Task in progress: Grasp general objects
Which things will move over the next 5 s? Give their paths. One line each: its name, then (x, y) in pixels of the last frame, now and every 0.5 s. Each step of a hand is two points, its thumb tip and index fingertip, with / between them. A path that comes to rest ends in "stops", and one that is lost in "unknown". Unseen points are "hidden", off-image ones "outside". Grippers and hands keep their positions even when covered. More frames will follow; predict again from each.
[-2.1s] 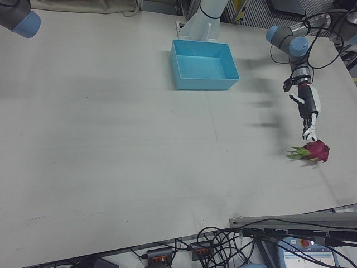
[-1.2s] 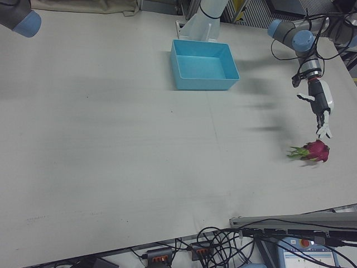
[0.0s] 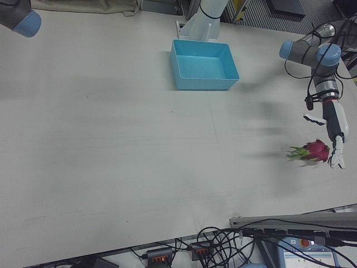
white five-fingered robot hand: (305, 116)/(332, 166) (326, 151)/(345, 177) (344, 178)/(355, 186) outside outside outside outside outside outside (317, 116)/(338, 155) (314, 119)/(337, 158)

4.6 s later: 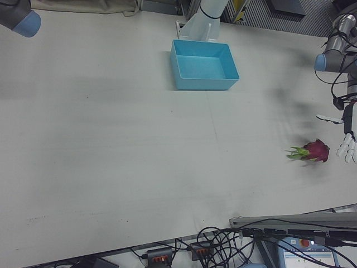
pink dragon fruit: (312, 151) (312, 151) (312, 151) (312, 151) (312, 151) (312, 151) (312, 151) (311, 146) (309, 140) (308, 136) (307, 134)
white five-fingered robot hand: (317, 116)/(338, 155) (313, 120)/(337, 158) (310, 124)/(335, 161) (305, 128)/(331, 162) (301, 131)/(328, 164) (300, 136)/(324, 164) (301, 140)/(320, 164) (303, 143)/(320, 159) (305, 145)/(322, 154) (307, 141)/(324, 150) (309, 131)/(326, 146)

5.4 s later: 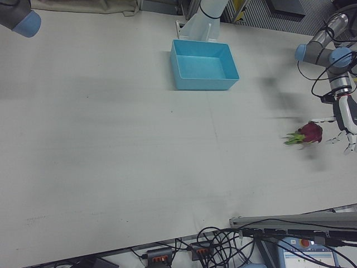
white five-fingered robot hand: (310, 121)/(327, 142) (313, 119)/(344, 151) (306, 118)/(335, 149) (302, 118)/(329, 148) (299, 119)/(326, 149) (296, 120)/(323, 150) (295, 122)/(321, 150) (295, 124)/(318, 149) (295, 126)/(315, 148) (295, 125)/(313, 143) (303, 123)/(312, 137)

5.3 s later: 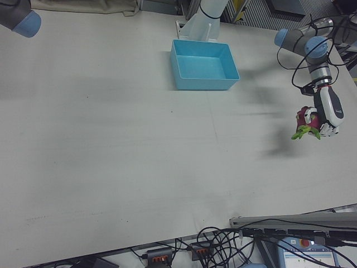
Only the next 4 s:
pink dragon fruit: (307, 121) (316, 120) (299, 100) (282, 79) (264, 60) (244, 45) (224, 30) (218, 26) (214, 23)
white five-fingered robot hand: (308, 122)/(311, 133) (319, 120)/(314, 134) (304, 99)/(293, 112) (288, 77)/(272, 91) (271, 57)/(251, 70) (249, 42)/(230, 54) (227, 28)/(211, 38) (222, 22)/(205, 33) (218, 18)/(200, 29)

